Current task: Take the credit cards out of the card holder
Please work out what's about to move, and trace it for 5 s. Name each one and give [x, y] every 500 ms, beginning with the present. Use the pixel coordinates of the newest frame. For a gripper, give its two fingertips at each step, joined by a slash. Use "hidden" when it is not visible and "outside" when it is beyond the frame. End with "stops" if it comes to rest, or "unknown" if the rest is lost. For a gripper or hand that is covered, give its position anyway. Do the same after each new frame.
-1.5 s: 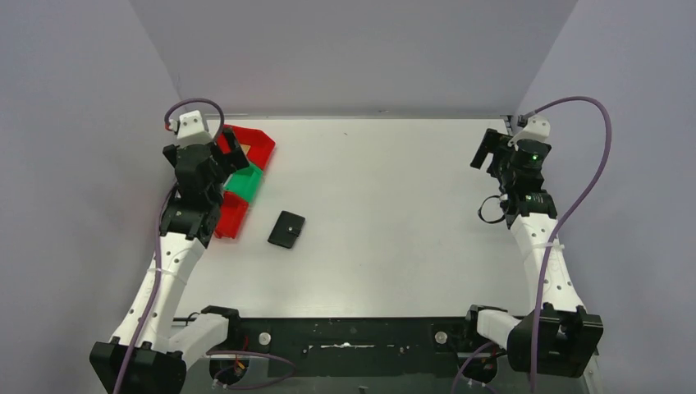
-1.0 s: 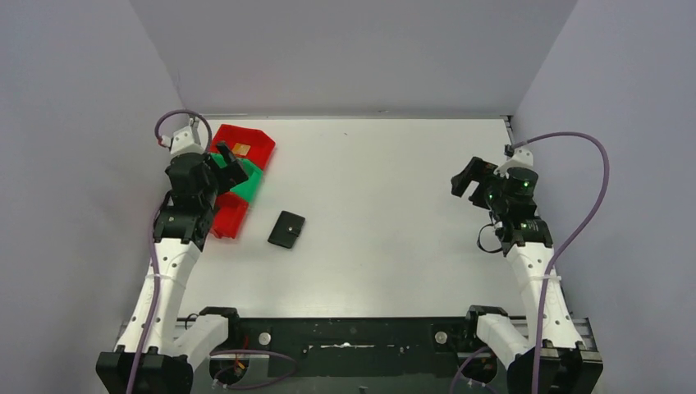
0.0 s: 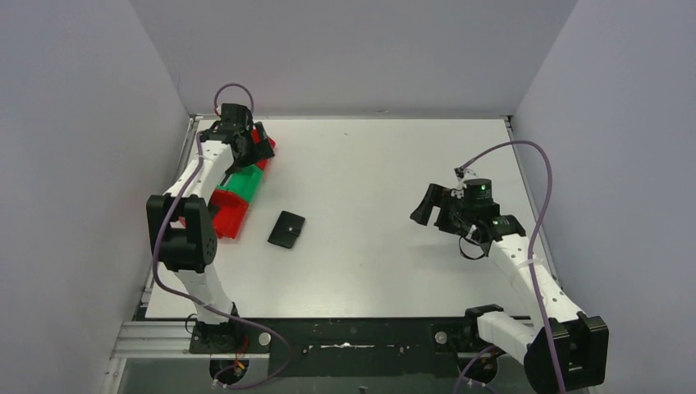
red and green three-bin tray: [226, 181] [226, 181] [226, 181] [252, 182] [292, 187] [319, 198] [324, 201] stops
black card holder: [286, 230] [286, 230] [286, 230] [286, 230] [294, 237] [298, 247] [297, 248] [297, 248] [297, 248] [298, 248] [305, 248]
robot's left gripper: [242, 169]/[269, 157] [242, 173]/[268, 163] [250, 179]/[274, 172] [277, 182]/[300, 184] [316, 198]/[335, 207] [335, 220]/[351, 234] [327, 196]/[352, 207] [272, 248]/[298, 240] [268, 258]/[286, 245] [281, 255]/[293, 247] [292, 257]/[296, 255]
robot's right gripper: [411, 215]/[436, 224] [417, 223]/[443, 232] [418, 226]/[445, 235] [418, 229]/[445, 238] [422, 228]/[449, 239] [430, 224]/[457, 238] [406, 223]/[431, 233] [357, 233]/[382, 238] [316, 236]/[333, 237] [307, 247]/[317, 247] [316, 248]/[318, 248]

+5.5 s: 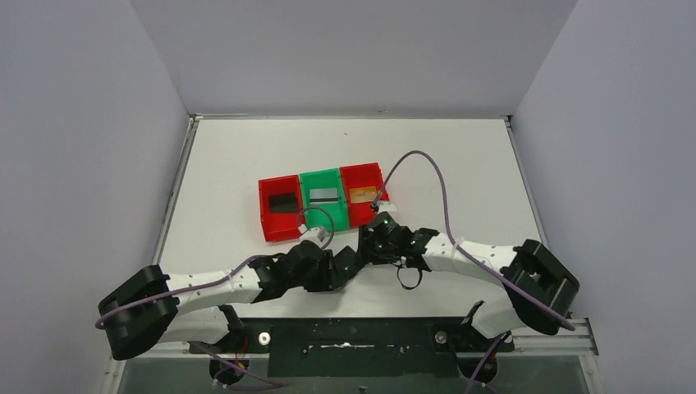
robot's left gripper: [334, 283]/[344, 283] [315, 251]/[335, 247] [328, 271]/[340, 270] [324, 270]/[340, 268] [298, 261]/[320, 252] [303, 268]/[321, 260] [310, 271]/[327, 267] [328, 272]/[338, 271] stops
robot's right gripper: [357, 257]/[370, 256] [372, 255]/[388, 262] [352, 255]/[362, 261] [349, 240]/[377, 247] [354, 254]/[379, 259] [346, 258]/[364, 260] [349, 258]/[358, 259] [353, 255]/[363, 257] [338, 260]/[354, 261] [343, 264]/[356, 264] [348, 262]/[354, 262]

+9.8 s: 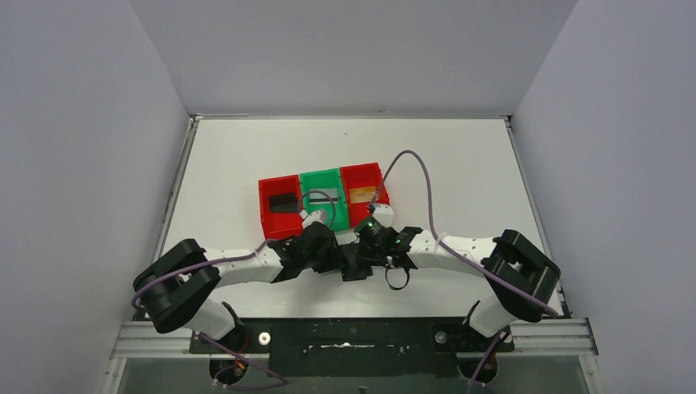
robot's left gripper: [341, 265]/[346, 263] [343, 264]/[349, 262] [343, 263]/[348, 262] [337, 264]/[349, 261] [330, 251]/[344, 248] [340, 252]/[354, 251] [344, 252]/[353, 251] stops
robot's right gripper: [359, 258]/[364, 258] [361, 258]/[363, 259] [361, 254]/[364, 258] [366, 241]/[380, 247] [362, 242]/[372, 250] [359, 248]/[368, 256] [364, 253]/[364, 253] [371, 250]/[373, 252] [368, 245]/[386, 252] [366, 254]/[378, 255] [375, 251]/[378, 252]

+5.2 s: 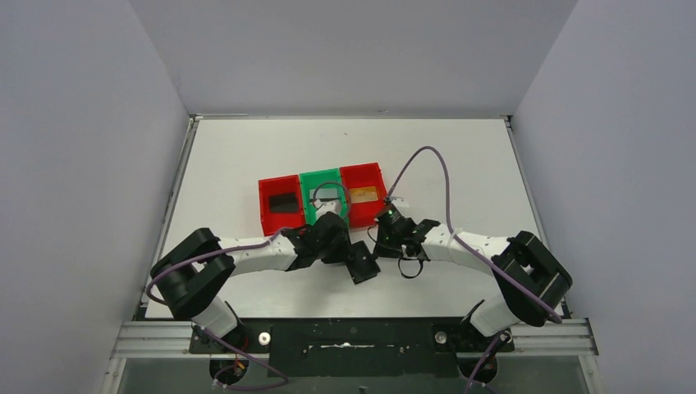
black card holder: [362, 263] [341, 265] stops
robot's left gripper: [346, 256]/[354, 255] [305, 251]/[323, 245] [281, 260]/[300, 251] [295, 262]/[314, 255] [316, 262]/[333, 257] [322, 268]/[337, 264] [317, 264]/[333, 260] [319, 267]/[335, 263] [329, 263]/[343, 259] [342, 266]/[356, 263] [356, 268]/[369, 265]
robot's right gripper: [375, 252]/[375, 252] [353, 251]/[354, 251] [323, 249]/[324, 249] [375, 263]/[375, 263] [376, 267]/[377, 267] [374, 265]/[374, 265] [374, 264]/[374, 265] [373, 264]/[374, 265] [373, 264]/[373, 264] [372, 260]/[378, 263] [376, 252]/[379, 254]

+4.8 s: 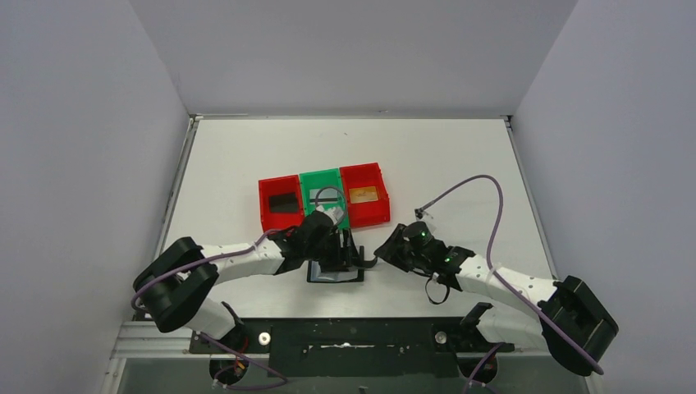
robot's left gripper: [351, 269]/[364, 266] [355, 271]/[366, 269] [342, 262]/[354, 259] [312, 264]/[327, 259] [317, 271]/[332, 266] [319, 273]/[334, 269] [323, 270]/[337, 265] [318, 273]/[334, 268] [318, 269]/[334, 264] [323, 271]/[338, 267] [337, 267]/[351, 264]
robot's right gripper: [375, 253]/[382, 257] [374, 250]/[376, 251] [360, 249]/[362, 250] [349, 253]/[351, 254] [351, 257]/[354, 258] stops

